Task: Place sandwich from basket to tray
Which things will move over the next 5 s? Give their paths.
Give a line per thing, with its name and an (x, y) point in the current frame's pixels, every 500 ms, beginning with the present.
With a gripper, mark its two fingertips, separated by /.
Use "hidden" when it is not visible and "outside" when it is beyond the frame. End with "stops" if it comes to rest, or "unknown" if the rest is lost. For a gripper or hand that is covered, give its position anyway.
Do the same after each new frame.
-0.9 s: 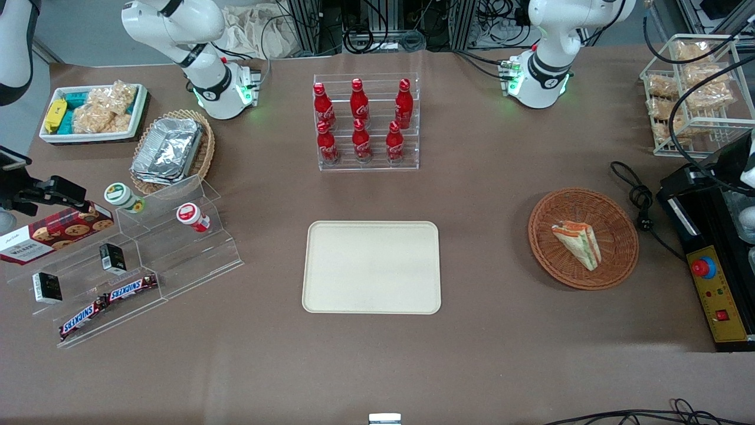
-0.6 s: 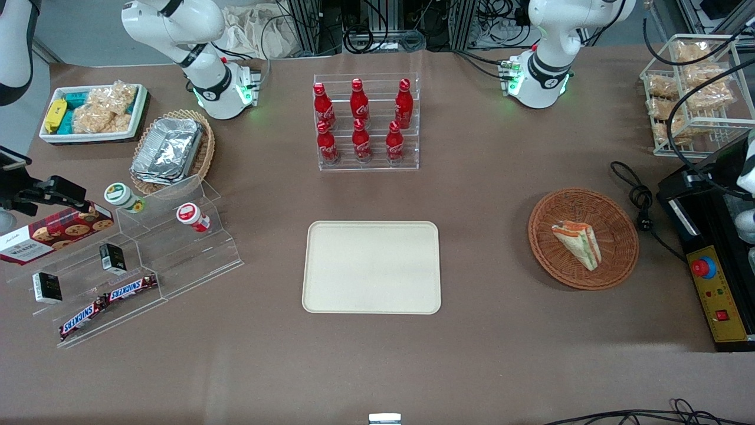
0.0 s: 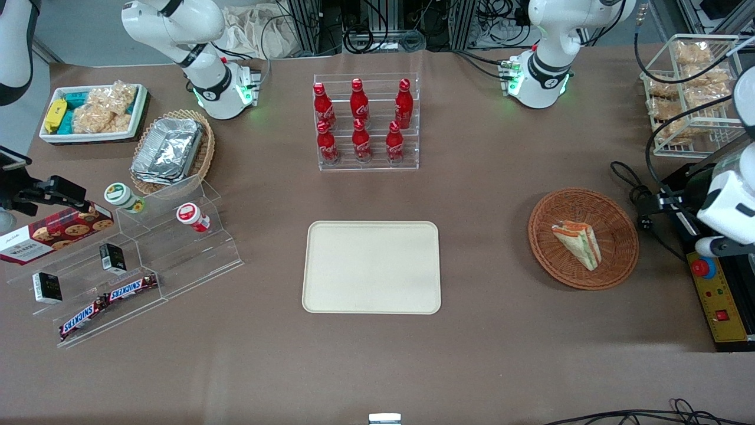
wrapped triangular sandwich: (578, 243) (578, 243) (578, 243) (578, 243) (578, 243) (610, 226) (624, 219) (522, 240) hidden hidden (416, 263)
gripper: (640, 219)/(688, 213) (613, 229)/(654, 223) (592, 243)/(624, 230) (579, 255)/(604, 238) (578, 249)/(593, 239) (611, 232)/(621, 226) (634, 220)/(642, 218) (515, 244)/(523, 244) (427, 258)/(434, 259) (418, 263)/(424, 263) (409, 266)/(438, 266)

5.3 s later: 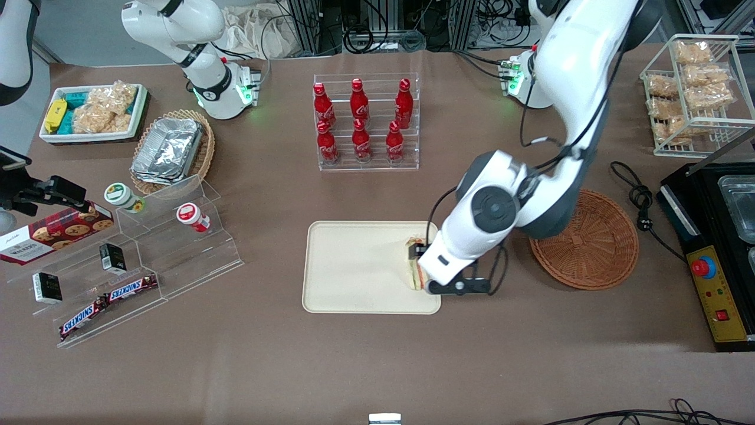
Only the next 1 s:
gripper: (420, 265)/(456, 264) (538, 243)/(584, 238) (605, 226)/(656, 222)

